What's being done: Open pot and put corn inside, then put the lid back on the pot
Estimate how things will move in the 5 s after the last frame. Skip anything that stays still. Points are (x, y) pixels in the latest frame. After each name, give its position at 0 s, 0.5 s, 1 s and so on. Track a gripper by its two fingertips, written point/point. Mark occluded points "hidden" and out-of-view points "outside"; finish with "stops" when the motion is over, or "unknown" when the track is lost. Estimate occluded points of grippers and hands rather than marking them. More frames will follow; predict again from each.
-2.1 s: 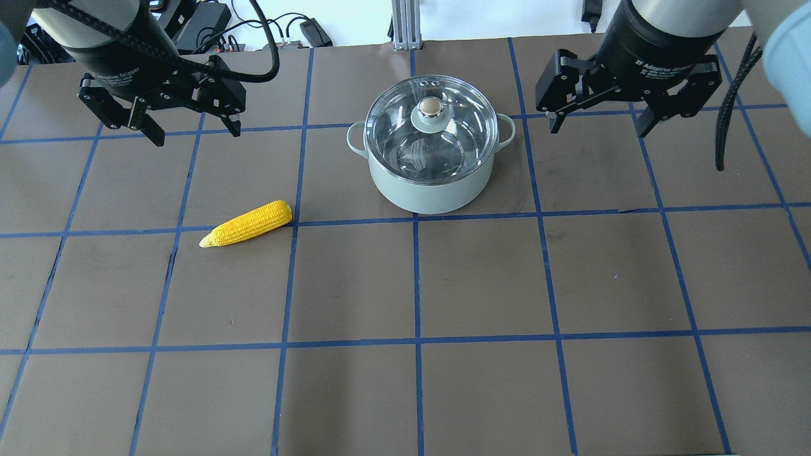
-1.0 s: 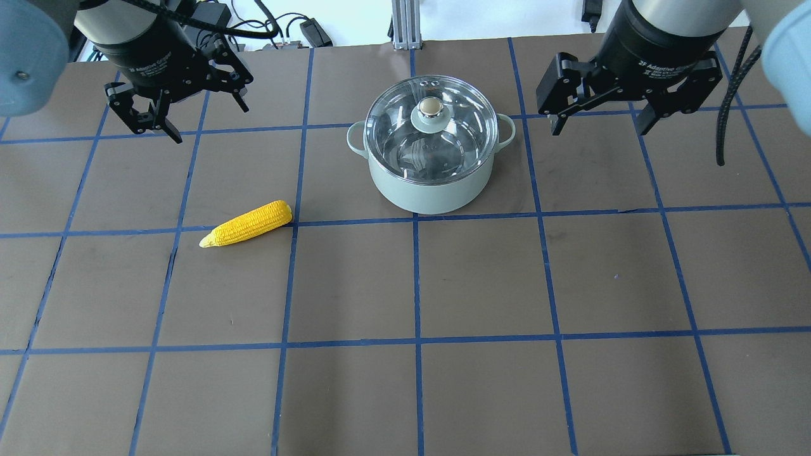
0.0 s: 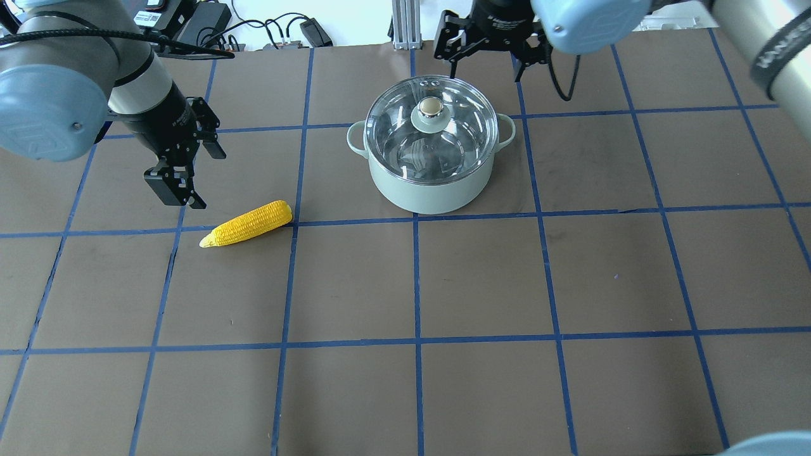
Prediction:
yellow corn cob: (248, 224) (248, 224) (248, 224) (248, 224) (249, 226) (252, 233) (249, 229) (234, 184) (249, 132) (301, 111) (376, 97)
glass pot lid: (431, 127) (431, 127) (431, 127) (431, 126) (433, 120) (446, 104) (508, 100) (578, 122) stops
robot's left gripper: (202, 206)/(221, 160) (216, 204)/(214, 166) (232, 227)/(228, 194) (241, 228)/(235, 194) (254, 256)/(247, 221) (252, 257)/(247, 227) (249, 251)/(247, 237) (230, 200)/(228, 188) (255, 143)/(253, 130) (311, 112)/(310, 97) (372, 108)/(371, 93)
robot's right gripper: (466, 72)/(527, 76) (400, 96)/(452, 98) (404, 110)/(452, 110) (415, 113)/(451, 113) (422, 104)/(447, 106) (440, 79)/(470, 80) (538, 73)/(576, 76) (561, 89)/(601, 92) stops

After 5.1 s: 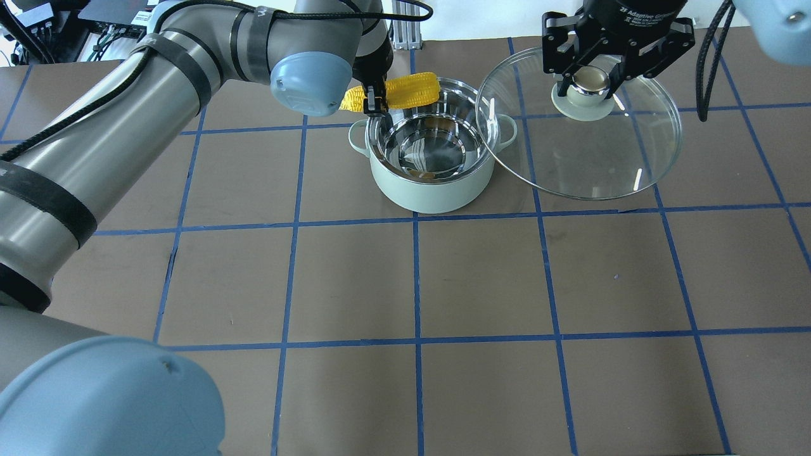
yellow corn cob: (393, 94) (420, 105) (423, 110) (427, 116) (432, 120) (435, 137) (436, 145) stops
glass pot lid: (580, 123) (580, 123) (581, 123) (582, 123) (583, 123) (583, 123) (565, 117) (538, 108) (442, 116) (432, 124) (436, 125)
robot's left gripper: (380, 110)/(380, 94) (409, 121)/(409, 106) (411, 126)/(412, 111) (416, 131)/(416, 117) (421, 136)/(422, 122) (420, 141)/(421, 104) (417, 124)/(417, 77) (359, 88)/(359, 37) (287, 75)/(295, 22) (228, 97)/(256, 47) (195, 91)/(244, 52)
robot's right gripper: (563, 90)/(603, 93) (562, 90)/(602, 93) (563, 91)/(602, 93) (564, 90)/(604, 92) (564, 90)/(605, 92) (565, 91)/(605, 92) (564, 90)/(604, 92) (530, 80)/(566, 83) (437, 94)/(468, 97) (419, 103)/(446, 105) (425, 105)/(451, 106)

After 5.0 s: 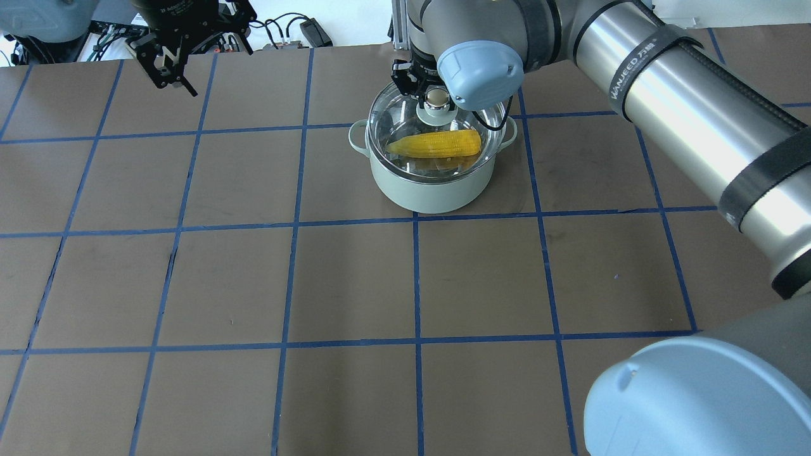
robot's left gripper: (195, 91)/(245, 52) (176, 77)/(239, 57) (174, 119)/(241, 105) (170, 126)/(238, 118) (170, 122)/(238, 120) (167, 120)/(236, 120) (169, 123)/(237, 124) (171, 132)/(239, 132) (172, 144)/(239, 143) stops
robot's right gripper: (425, 105)/(451, 106) (426, 106)/(452, 108) (425, 105)/(451, 107) (424, 108)/(450, 110) (423, 109)/(449, 111) (423, 110)/(448, 111) (423, 111)/(448, 112) (422, 110)/(447, 111) (422, 110)/(447, 111) (420, 108)/(447, 109) (410, 92)/(460, 91)

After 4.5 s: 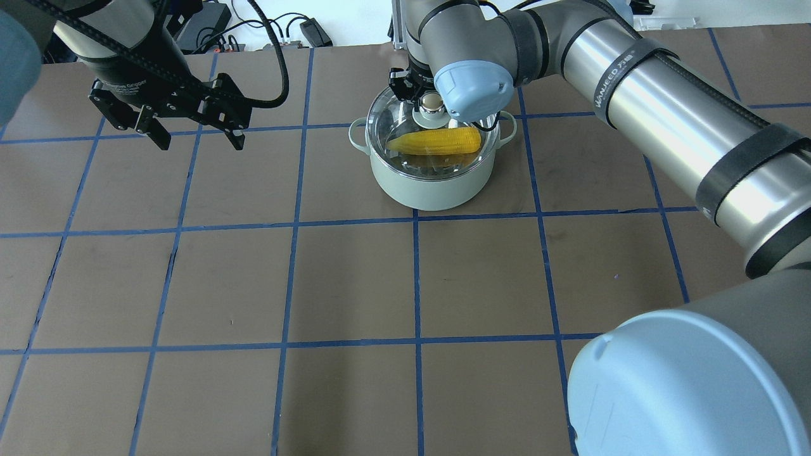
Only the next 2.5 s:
robot's right gripper: (420, 108)/(447, 109) (410, 92)/(460, 91) (462, 65)/(523, 70) (531, 82)/(604, 84) (548, 91)/(623, 91) (549, 91)/(625, 91)

